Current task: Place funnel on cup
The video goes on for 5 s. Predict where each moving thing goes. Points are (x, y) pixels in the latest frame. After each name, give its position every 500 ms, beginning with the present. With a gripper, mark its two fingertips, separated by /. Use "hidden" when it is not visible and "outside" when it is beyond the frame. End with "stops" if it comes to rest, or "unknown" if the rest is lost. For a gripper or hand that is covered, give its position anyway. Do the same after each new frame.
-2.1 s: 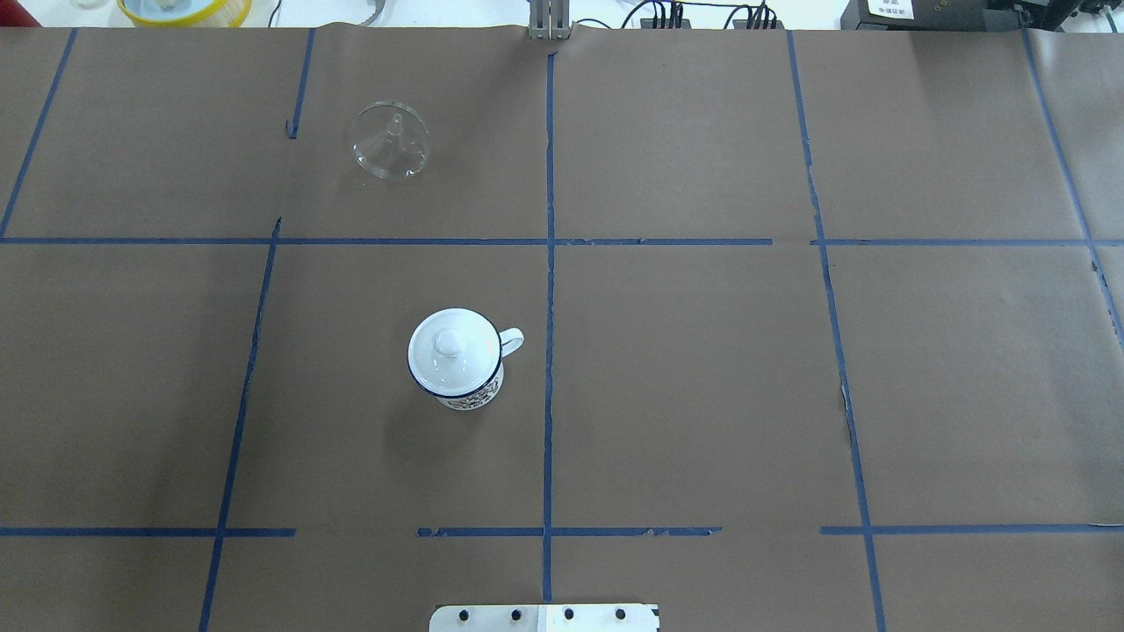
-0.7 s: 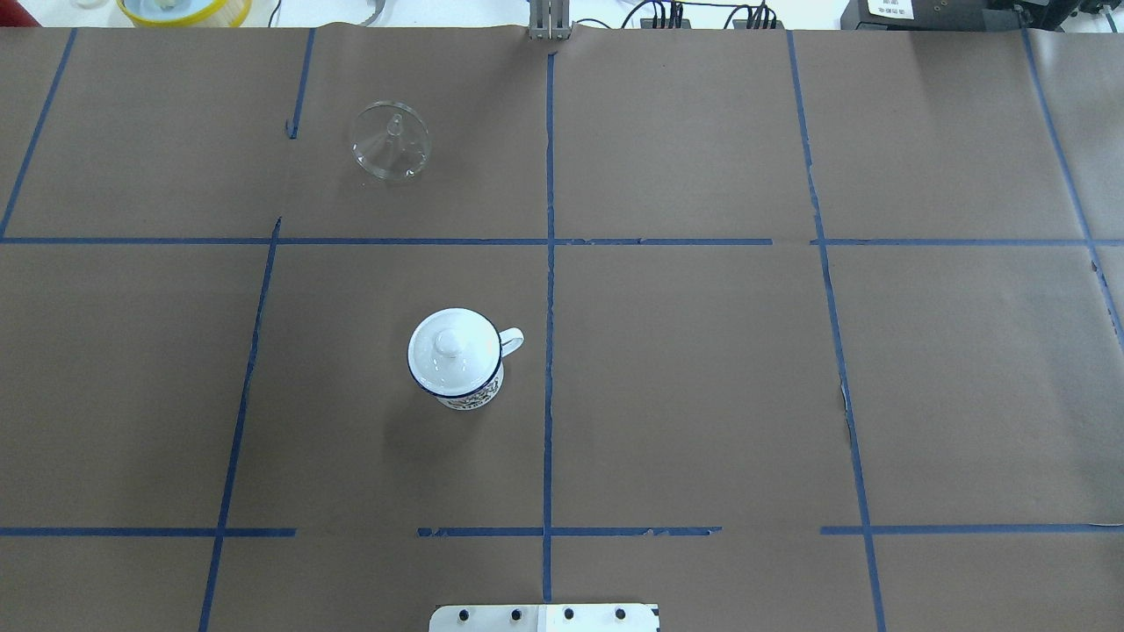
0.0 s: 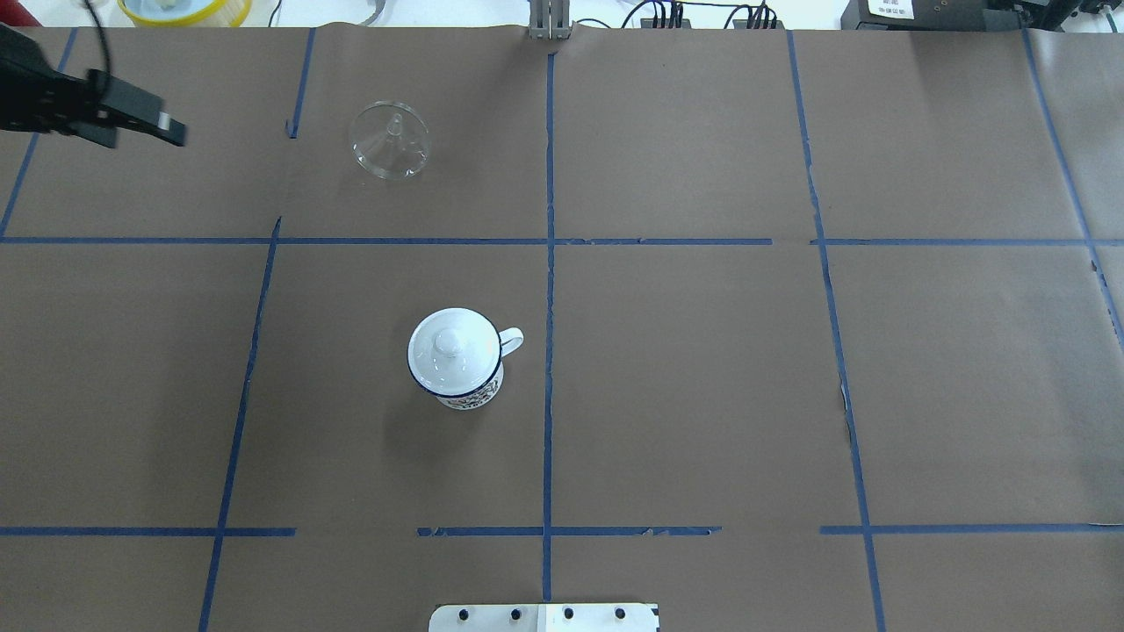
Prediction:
white round lid: (453, 351) (453, 351) (453, 351) (453, 351) (453, 351) (453, 351) (445, 342) (384, 324) (308, 328) (311, 344) (313, 346)
robot's left gripper: (139, 148)/(204, 145) (345, 257)/(419, 238) (403, 319)/(476, 299) (412, 337)/(479, 320) (427, 339)/(468, 328) (433, 341)/(467, 332) (433, 338)/(461, 332) (347, 292)/(379, 289) (279, 318)/(306, 320) (293, 331)/(317, 332) (294, 334)/(318, 335)

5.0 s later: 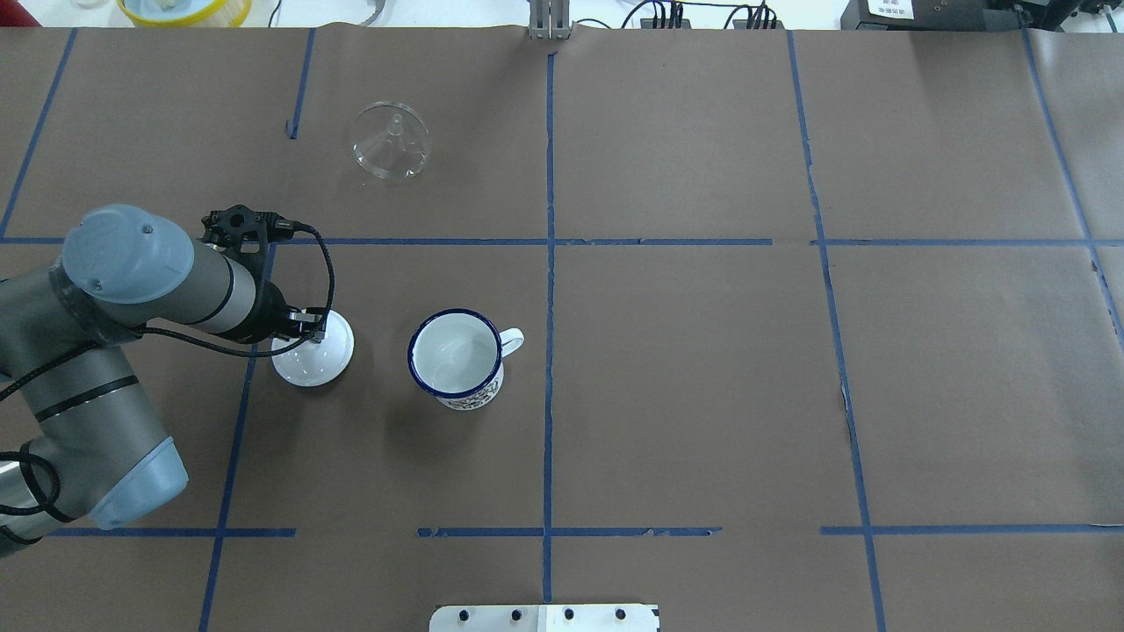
clear glass funnel: (390, 140) (390, 140) (390, 140) (390, 140) (390, 140) (390, 140) (390, 140) (391, 134) (410, 111) (414, 131) (390, 205)
robot's left gripper: (294, 334)/(318, 335) (294, 324)/(347, 323) (319, 246)/(377, 210) (361, 172)/(380, 108) (387, 135)/(387, 70) (390, 128)/(386, 66) (387, 127)/(382, 69) (388, 100)/(388, 92) (406, 66)/(406, 63) (435, 76)/(437, 73) (427, 166)/(429, 163)

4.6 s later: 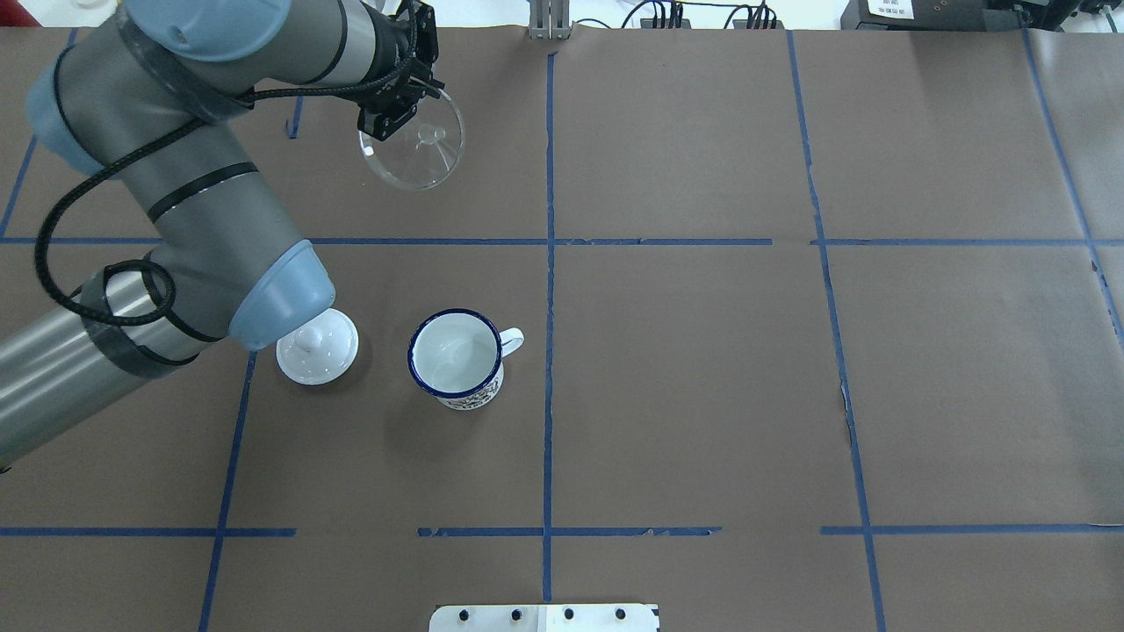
clear glass funnel: (413, 137) (387, 217) (399, 258) (419, 294) (437, 323) (448, 340) (450, 345) stops
robot's left gripper: (434, 86)/(435, 83) (428, 177)/(431, 174) (434, 227)/(437, 225) (460, 281)/(464, 280) (476, 296)/(480, 295) (490, 322)/(493, 321) (489, 328)/(492, 327) (498, 339)/(501, 339) (496, 344)/(500, 343) (461, 339)/(516, 328) (285, 247)/(364, 247)

